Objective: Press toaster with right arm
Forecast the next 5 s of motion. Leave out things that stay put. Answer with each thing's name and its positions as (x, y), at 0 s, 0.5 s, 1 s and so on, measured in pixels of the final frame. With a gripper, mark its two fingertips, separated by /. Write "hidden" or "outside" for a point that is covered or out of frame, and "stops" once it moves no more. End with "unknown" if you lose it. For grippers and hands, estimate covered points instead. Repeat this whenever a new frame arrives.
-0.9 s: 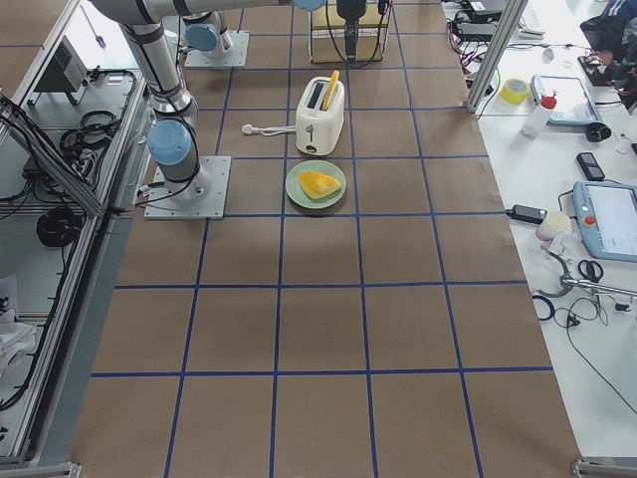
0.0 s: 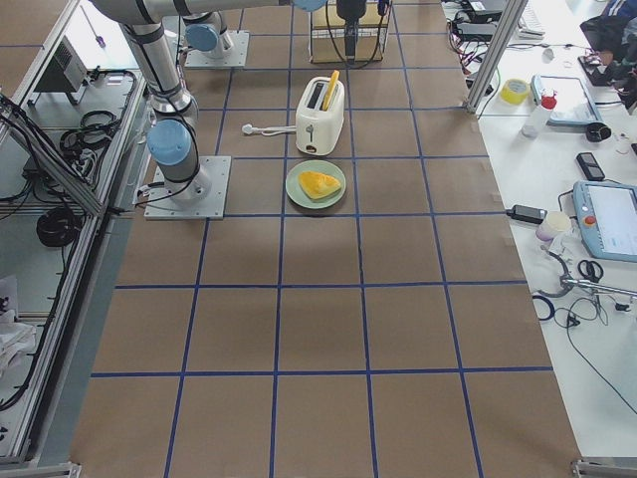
black robot gripper: (351, 64)/(351, 62) (347, 69)/(347, 67) (340, 76)/(340, 74) (329, 90)/(330, 89) (319, 105)/(321, 105) (314, 115)/(316, 115) (312, 120)/(314, 120) (312, 121)/(314, 121) (312, 122)/(314, 122) stops

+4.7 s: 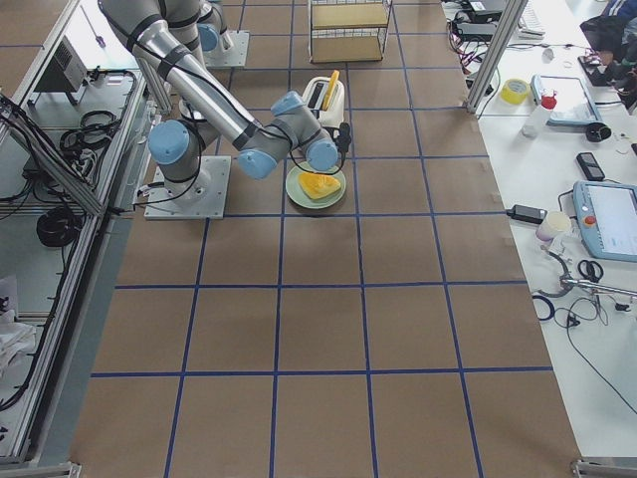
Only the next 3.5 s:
black robot gripper: (312, 122)/(314, 122) (312, 129)/(314, 129) (312, 134)/(314, 134) (312, 135)/(314, 135) (315, 121)/(317, 121) (324, 106)/(325, 105) (334, 92)/(335, 91) (345, 78)/(346, 76)

